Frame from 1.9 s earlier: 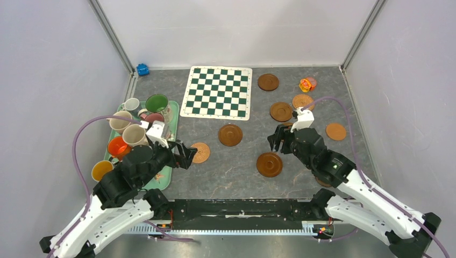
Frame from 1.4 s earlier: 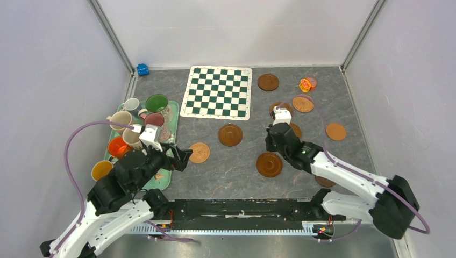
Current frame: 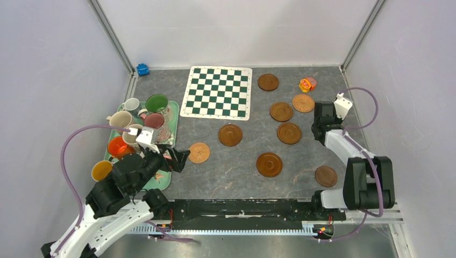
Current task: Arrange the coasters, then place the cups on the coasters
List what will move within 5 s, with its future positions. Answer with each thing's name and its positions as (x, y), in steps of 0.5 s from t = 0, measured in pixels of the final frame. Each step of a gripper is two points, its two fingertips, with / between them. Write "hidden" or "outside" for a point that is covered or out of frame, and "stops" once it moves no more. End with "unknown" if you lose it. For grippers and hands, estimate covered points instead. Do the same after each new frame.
light woven coaster: hidden (336, 131) (335, 133) (333, 134) (333, 135) (337, 138) (342, 143) stops
robot's right gripper: (333, 127)/(333, 127) (336, 130)/(336, 130) (333, 129)/(333, 129) (328, 134)/(328, 134) (336, 141)/(336, 141) (348, 144)/(348, 144) (351, 151)/(351, 151) (332, 137)/(332, 137) (310, 115)/(310, 115) (306, 106)/(306, 106) (311, 109)/(311, 109)

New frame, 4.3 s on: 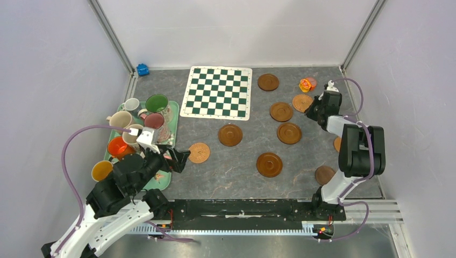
light woven coaster: (303, 103) (303, 103) (312, 110) (321, 118) (333, 126) stops
robot's right gripper: (306, 111)/(306, 111) (307, 108)/(307, 108) (317, 111)/(317, 111) (333, 123)/(333, 123) (347, 130)/(347, 130) (345, 130)/(345, 130) (346, 139)/(346, 139) (343, 148)/(343, 148) (341, 152)/(341, 152) (342, 148)/(342, 148) (324, 136)/(324, 136)

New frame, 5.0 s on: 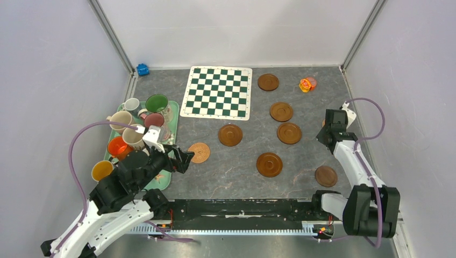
small dark wooden coaster: (326, 176) (324, 175) (322, 173) (317, 165) (311, 153) (307, 141) (306, 130) (305, 119) stops
robot's right gripper: (324, 139)/(324, 139) (326, 163)/(326, 163) (321, 171)/(321, 171) (308, 158)/(308, 158) (307, 145)/(307, 145) (308, 131)/(308, 131) (307, 117)/(307, 117) (306, 107)/(306, 107) (303, 106)/(303, 106) (291, 127)/(291, 127) (295, 133)/(295, 133)

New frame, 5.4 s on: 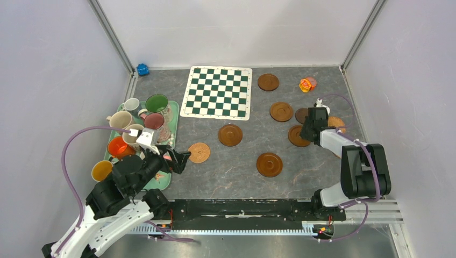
brown grooved wooden coaster: (269, 165) (269, 165) (269, 165) (269, 165) (269, 165) (270, 164) (278, 160) (296, 160) (306, 163) (312, 166) (316, 167)
robot's right gripper: (304, 135)/(304, 135) (312, 136)/(312, 136) (314, 135)/(314, 135) (290, 133)/(290, 133) (273, 161)/(273, 161) (270, 164)/(270, 164) (282, 160)/(282, 160) (299, 162)/(299, 162) (311, 166)/(311, 166) (318, 167)/(318, 167) (319, 160)/(319, 160)

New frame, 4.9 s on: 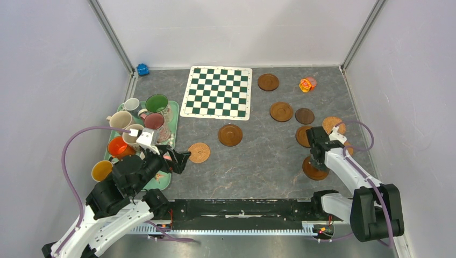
brown grooved wooden coaster: (281, 112) (281, 112) (281, 112) (281, 112) (281, 112) (281, 112) (281, 112) (281, 112) (281, 112) (279, 121) (280, 138)
robot's right gripper: (320, 167)/(320, 167) (312, 144)/(312, 144) (309, 140)/(309, 140) (310, 140)/(310, 140) (310, 138)/(310, 138) (311, 140)/(311, 140) (311, 140)/(311, 140) (299, 112)/(299, 112) (285, 109)/(285, 109) (280, 117)/(280, 117) (280, 141)/(280, 141)

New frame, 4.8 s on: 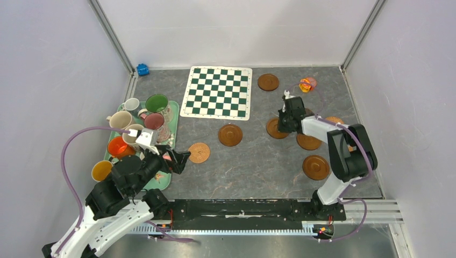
brown grooved wooden coaster: (278, 128) (283, 151) (284, 164) (289, 176) (293, 185) stops
robot's right gripper: (278, 130)/(278, 130) (284, 154)/(284, 154) (284, 167)/(284, 167) (290, 179)/(290, 179) (294, 188)/(294, 188) (289, 183)/(289, 183) (287, 181)/(288, 181) (285, 168)/(285, 168) (269, 119)/(269, 119) (264, 79)/(264, 79) (267, 73)/(267, 73)

